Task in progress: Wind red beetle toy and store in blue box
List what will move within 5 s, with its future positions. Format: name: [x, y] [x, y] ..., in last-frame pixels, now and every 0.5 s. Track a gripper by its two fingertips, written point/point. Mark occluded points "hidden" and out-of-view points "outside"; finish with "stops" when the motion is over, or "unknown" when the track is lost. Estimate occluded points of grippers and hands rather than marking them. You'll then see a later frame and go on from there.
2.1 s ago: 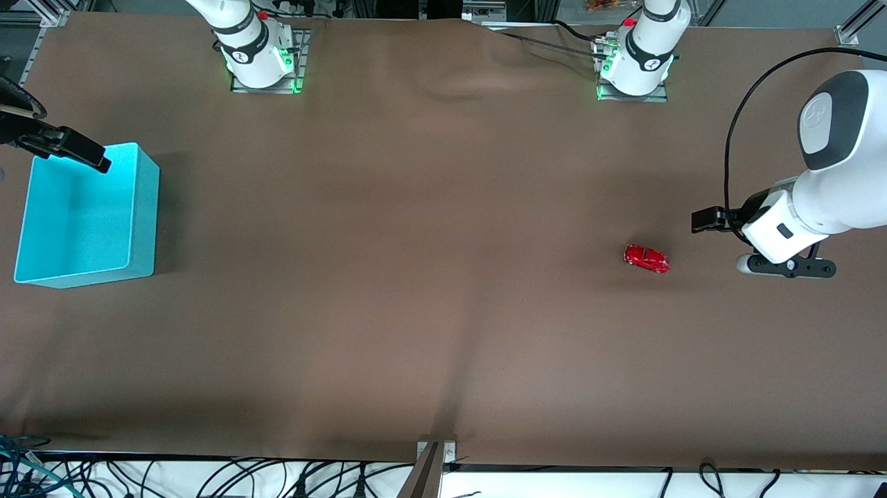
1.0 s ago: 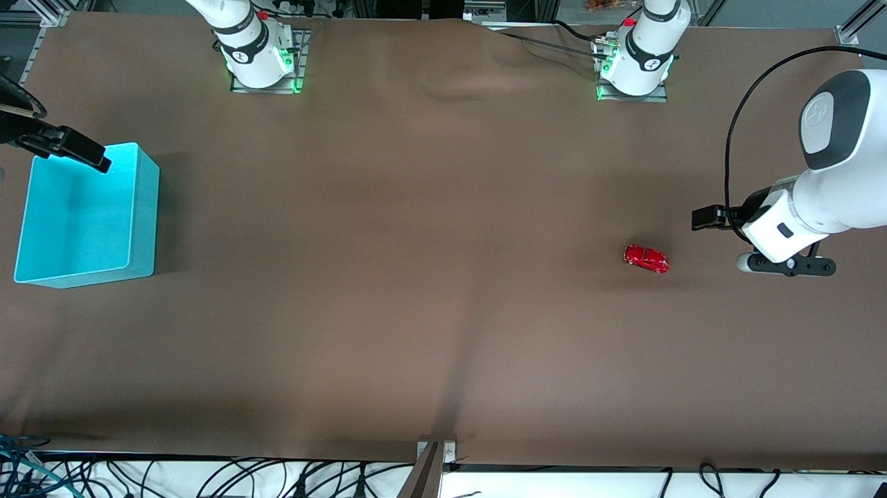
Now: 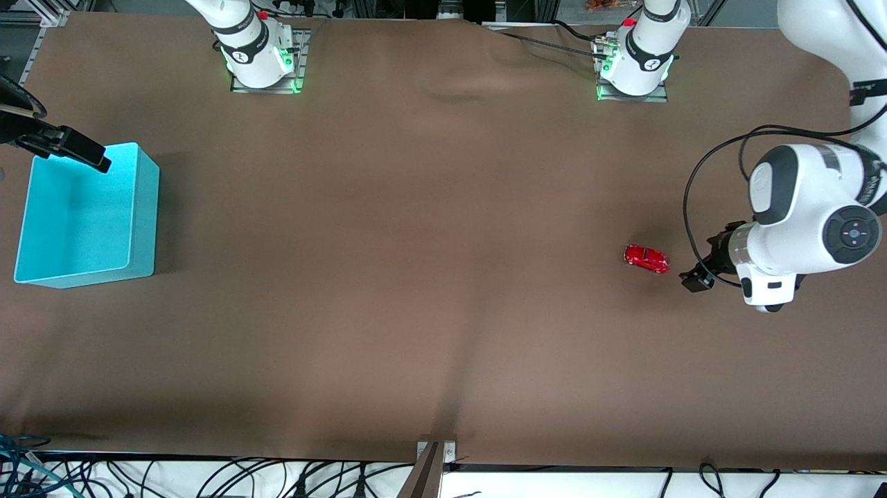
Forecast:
red beetle toy car: [646, 259] [646, 259] [646, 259] [646, 259] [646, 259] [646, 260] [638, 260] [625, 257] [627, 257] [638, 258] [652, 261]
robot's left gripper: [669, 281]/[682, 245] [654, 271]/[665, 237] [649, 271]/[659, 238] [646, 273]/[655, 241] [642, 269]/[649, 247] [641, 271]/[642, 254] [622, 264]/[623, 247] [620, 263]/[621, 246] [633, 265]/[634, 249] [650, 268]/[650, 252] [664, 271]/[665, 255]

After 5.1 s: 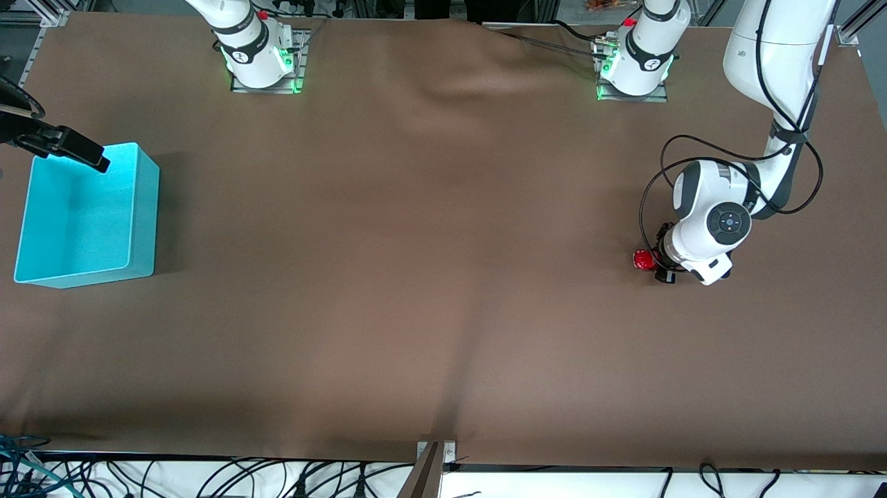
red beetle toy car: [656, 261] [667, 264] [668, 264] [588, 250] [446, 228] [324, 212] [263, 206] [236, 203] stops
robot's left gripper: [665, 271]/[666, 255] [667, 275]/[669, 255] [665, 282]/[668, 255] [669, 293]/[672, 263] [677, 298]/[684, 265] [683, 297]/[708, 265] [695, 276]/[737, 258] [695, 253]/[744, 251] [704, 251]/[754, 252] stops
robot's right gripper: [49, 155]/[102, 168] [49, 155]/[102, 168] [49, 154]/[102, 167] [49, 154]/[102, 167] [49, 154]/[102, 167] [49, 154]/[102, 167] [49, 154]/[102, 167] [46, 153]/[99, 166] [39, 148]/[92, 164] [47, 139]/[74, 180] [22, 136]/[29, 185]

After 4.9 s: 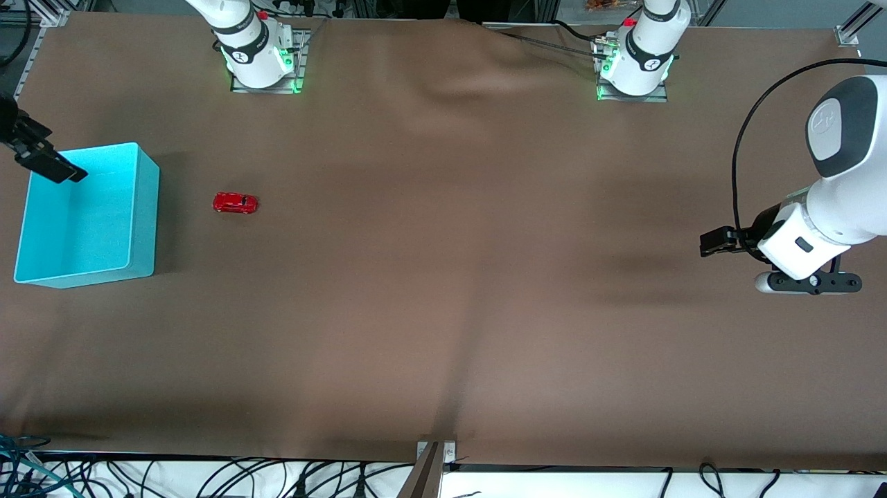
robot's right gripper: [20, 133]/[30, 181] [53, 164]/[53, 213] [103, 188]/[103, 233] [159, 207]/[158, 248] [200, 220]/[199, 258] [214, 207]/[215, 243] [218, 206]/[213, 241] [220, 197]/[212, 232] [234, 193]/[226, 226] [238, 189]/[230, 222] [240, 187]/[232, 219]

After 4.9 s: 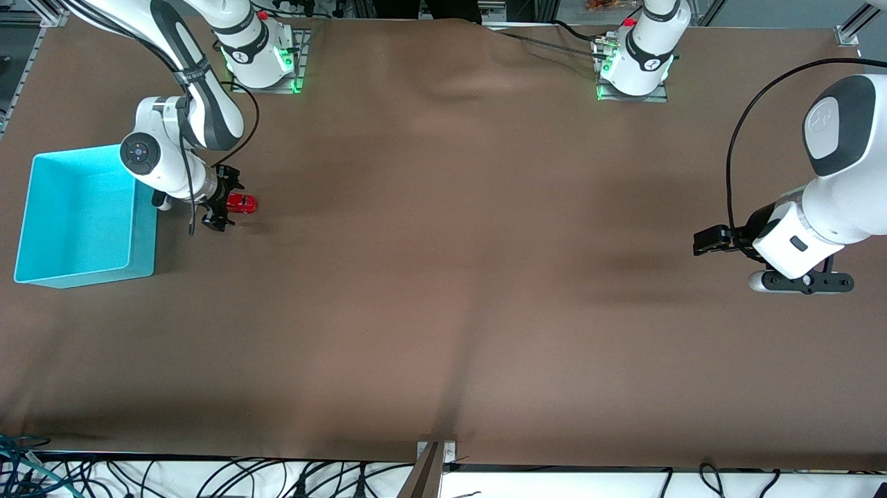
red beetle toy car: [236, 203] [236, 203] [236, 203] [236, 204] [236, 204] [230, 200] [216, 192] [178, 170] [136, 151] [76, 148] [46, 152]
robot's right gripper: [240, 187]/[232, 219] [240, 188]/[233, 221] [240, 192]/[234, 219] [240, 198]/[236, 214] [238, 192]/[235, 209] [219, 185]/[217, 203] [176, 163]/[183, 182] [133, 143]/[147, 160] [65, 132]/[84, 146] [39, 136]/[58, 147] [28, 149]/[49, 158]

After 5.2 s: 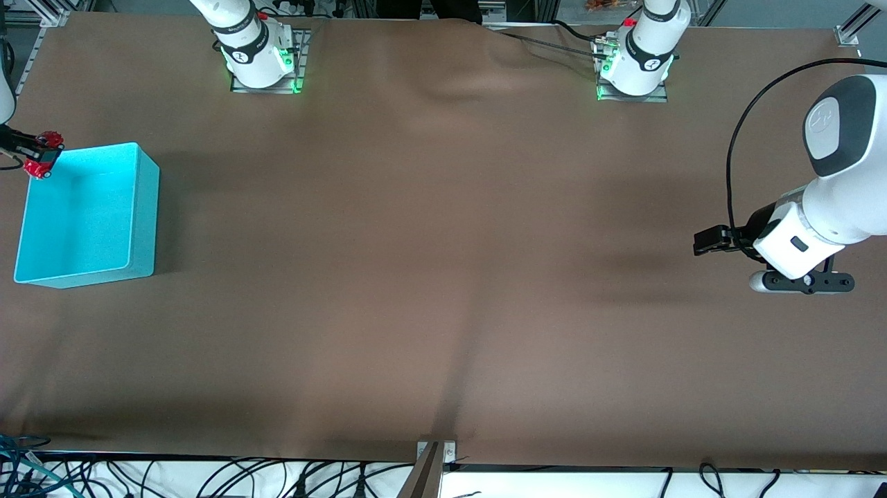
red beetle toy car: [43, 155] [30, 162] [24, 170] [45, 184] [71, 198] [87, 201] [93, 205] stops
robot's right gripper: [22, 152]/[43, 161] [21, 159]/[42, 167] [39, 177]/[59, 182] [66, 187]/[85, 192] [82, 191]/[99, 196] [88, 192]/[104, 198] [82, 190]/[112, 206] [38, 170]/[73, 188] [4, 155]/[47, 174] outside/[33, 154] outside/[35, 144]

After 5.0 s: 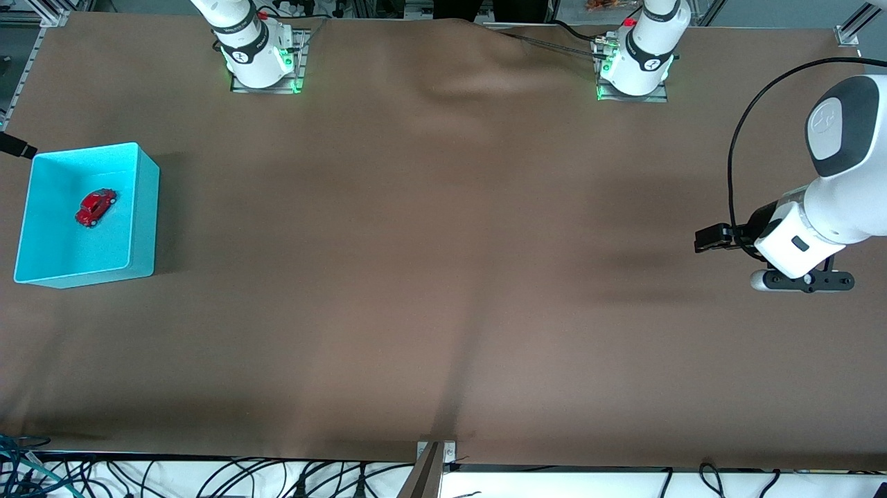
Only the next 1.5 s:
robot's right gripper: outside/[35, 144] [31, 143]/[81, 158] [51, 145]/[101, 158] [46, 148]/[99, 154]

